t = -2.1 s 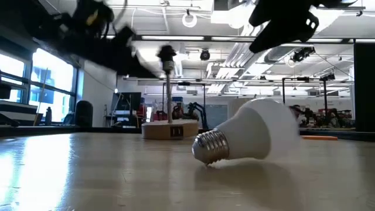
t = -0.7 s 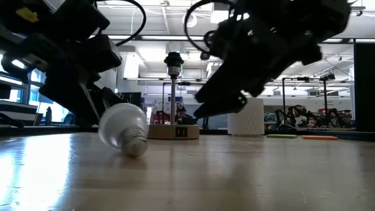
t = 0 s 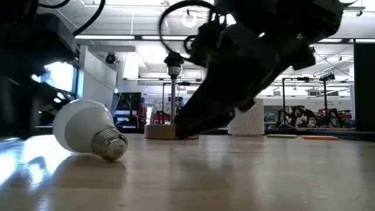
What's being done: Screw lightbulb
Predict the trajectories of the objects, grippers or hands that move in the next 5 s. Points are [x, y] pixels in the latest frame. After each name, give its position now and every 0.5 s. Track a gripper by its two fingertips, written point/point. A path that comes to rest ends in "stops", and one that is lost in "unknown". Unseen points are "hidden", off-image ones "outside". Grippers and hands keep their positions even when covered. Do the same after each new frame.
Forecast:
white light bulb: [88, 129] [116, 129] [143, 128] [155, 128] [156, 128] [151, 129] [146, 130] [156, 130] [170, 128] [180, 127] [186, 127]
robot's left gripper: [31, 138]/[9, 132] [137, 118]/[136, 115] [114, 126]/[113, 124] [152, 119]/[152, 119] [140, 127]/[140, 127] [175, 104]/[175, 104] [90, 70]/[90, 70] [145, 131]/[145, 131] [167, 96]/[167, 96] [148, 118]/[148, 118] [156, 136]/[154, 141]
robot's right gripper: [172, 124]/[174, 135] [156, 138]/[166, 140] [175, 129]/[182, 129] [186, 132]/[195, 129] [195, 129]/[200, 128] [210, 84]/[213, 90] [182, 102]/[187, 109] [176, 124]/[181, 126] [176, 127]/[189, 128] [182, 130]/[199, 131] [187, 137]/[204, 138]

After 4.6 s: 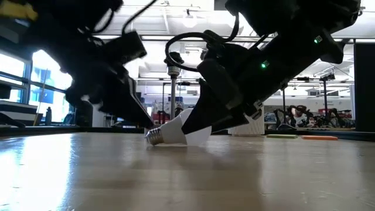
white light bulb: [182, 127] [187, 127] [193, 128] [197, 125] [202, 97] [206, 31] [210, 3] [212, 1] [212, 1] [208, 3] [204, 4]
robot's left gripper: [154, 126]/[153, 128] [155, 137]/[152, 143] [164, 132]/[161, 138] [174, 142]/[170, 146] [175, 132]/[172, 134] [196, 68]/[194, 66] [204, 17]/[203, 11] [204, 16]/[203, 10] [204, 22]/[203, 14] [185, 89]/[185, 89] [162, 81]/[164, 79]
robot's right gripper: [182, 130]/[199, 131] [187, 137]/[204, 138] [188, 138]/[204, 139] [186, 138]/[201, 137] [186, 118]/[201, 119] [197, 19]/[213, 33] outside outside outside outside outside

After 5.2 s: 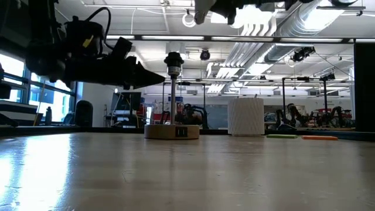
white light bulb: [203, 5] [188, 2] hidden [175, 12] [176, 22] [177, 34] [175, 39] stops
robot's left gripper: [162, 82]/[165, 81] [158, 96]/[161, 96] [170, 82]/[171, 79] [180, 74]/[182, 71] stops
robot's right gripper: outside/[199, 3] outside outside outside/[171, 3] [169, 16]/[172, 28] [170, 18]/[173, 31] [166, 28]/[170, 40] [165, 32]/[171, 43] [165, 34]/[176, 45] stops

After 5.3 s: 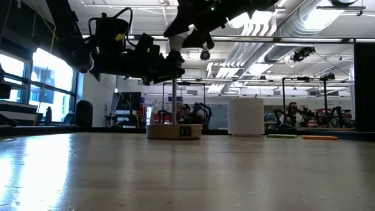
robot's right gripper: [164, 35]/[175, 45] [162, 28]/[173, 38] [171, 18]/[179, 26] [173, 25]/[179, 32] [171, 28]/[177, 34] [174, 29]/[183, 35] [168, 31]/[178, 38] [166, 31]/[177, 37] [167, 26]/[175, 33] [171, 35]/[179, 43] [172, 35]/[179, 40]

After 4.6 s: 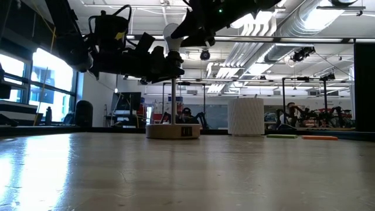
robot's right gripper: [171, 36]/[179, 44] [172, 32]/[178, 39] [173, 20]/[175, 30] [168, 26]/[170, 36] [165, 31]/[172, 40] [160, 32]/[173, 41] [158, 30]/[170, 37] [163, 21]/[171, 31] [171, 24]/[173, 36] [168, 28]/[174, 38] [167, 22]/[180, 33]

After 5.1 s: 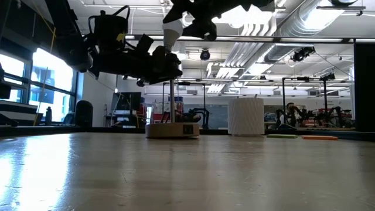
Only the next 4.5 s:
white light bulb: [172, 34] [175, 23] [182, 2] [175, 6] [169, 8] [168, 7] [167, 6] [162, 3] stops
lamp stand with wooden base: [172, 96] [173, 95] [162, 79] [160, 79] [159, 78] [161, 77] [162, 76] [159, 72] [154, 71] [154, 69]
robot's left gripper: [176, 77]/[181, 74] [181, 75]/[184, 74] [179, 51]/[172, 46] [178, 52]/[171, 47] [175, 49]/[166, 44] [179, 46]/[171, 41] [181, 46]/[174, 41] [174, 41]/[167, 37] [173, 37]/[166, 32] [174, 36]/[168, 31]
robot's right gripper: [164, 21]/[177, 33] [168, 10]/[179, 20] outside outside/[164, 1] outside/[163, 8] outside/[160, 4] outside/[161, 10] outside/[154, 7] outside/[153, 11] outside/[156, 5]

